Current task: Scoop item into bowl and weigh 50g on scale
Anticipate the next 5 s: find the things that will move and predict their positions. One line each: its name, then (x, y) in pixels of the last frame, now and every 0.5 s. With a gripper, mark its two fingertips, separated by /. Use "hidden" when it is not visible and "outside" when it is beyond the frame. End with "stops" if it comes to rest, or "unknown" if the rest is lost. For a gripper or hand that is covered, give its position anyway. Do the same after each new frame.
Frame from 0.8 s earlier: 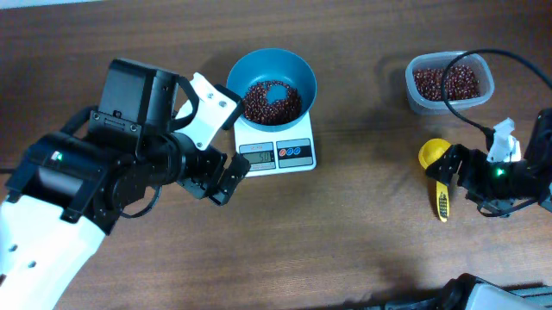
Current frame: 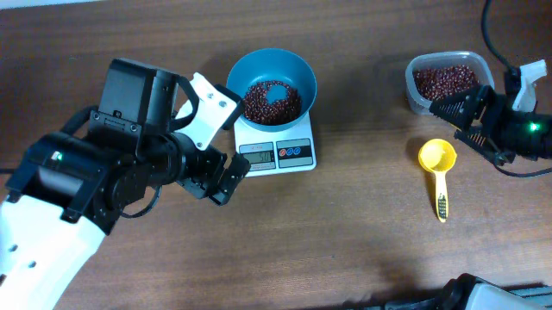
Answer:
robot's left gripper: (200, 135)/(248, 168) (200, 135)/(248, 168) (200, 135)/(248, 168) (200, 135)/(248, 168) (200, 135)/(248, 168) (200, 135)/(248, 168) (200, 135)/(248, 168) (200, 135)/(248, 168) (200, 135)/(248, 168) (198, 142)/(246, 175) (140, 171)/(200, 198)
robot's right gripper: (432, 107)/(455, 132) (387, 129)/(433, 120) (403, 187)/(459, 164) (409, 193)/(469, 164) (389, 163)/(444, 141) (397, 152)/(455, 134) (391, 152)/(446, 136) stops

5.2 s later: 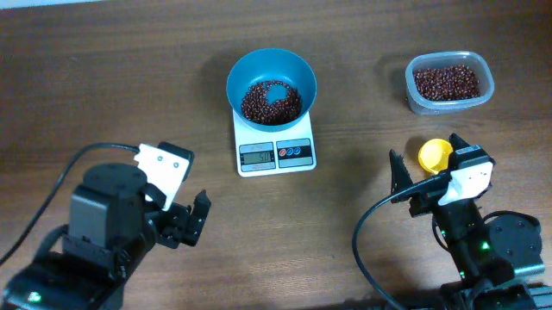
robot's left gripper: (144, 171)/(202, 193) (136, 175)/(195, 186) (96, 177)/(158, 172) (90, 174)/(152, 168) (92, 175)/(154, 170) (89, 177)/(150, 171) (103, 174)/(164, 172) stops

